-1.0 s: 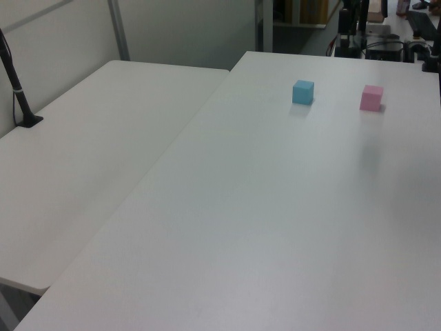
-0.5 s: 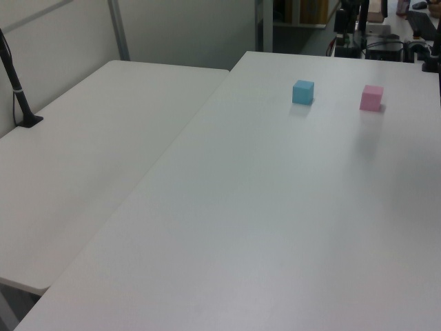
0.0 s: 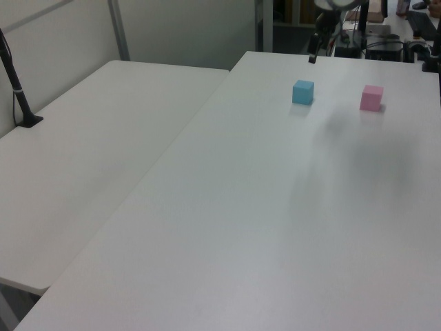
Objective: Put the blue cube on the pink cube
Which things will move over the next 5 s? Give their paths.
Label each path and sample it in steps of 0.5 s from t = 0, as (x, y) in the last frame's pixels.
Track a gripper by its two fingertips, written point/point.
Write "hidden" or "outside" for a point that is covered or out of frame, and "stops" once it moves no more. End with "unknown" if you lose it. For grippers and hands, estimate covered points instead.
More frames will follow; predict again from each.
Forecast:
blue cube: (303, 92) (303, 92) (303, 93) (304, 83) (330, 61) (359, 63) (371, 74) (371, 78) (371, 77) (370, 80) (370, 81)
gripper: (323, 50)/(312, 63) (315, 70)/(304, 84) (311, 79)/(300, 93) (301, 80)/(293, 87) (336, 47)/(331, 53) (358, 58)/(354, 63) (370, 64)/(367, 72) (371, 71)/(369, 79) (369, 70)/(367, 79) (373, 65)/(370, 77) (374, 63)/(370, 77)

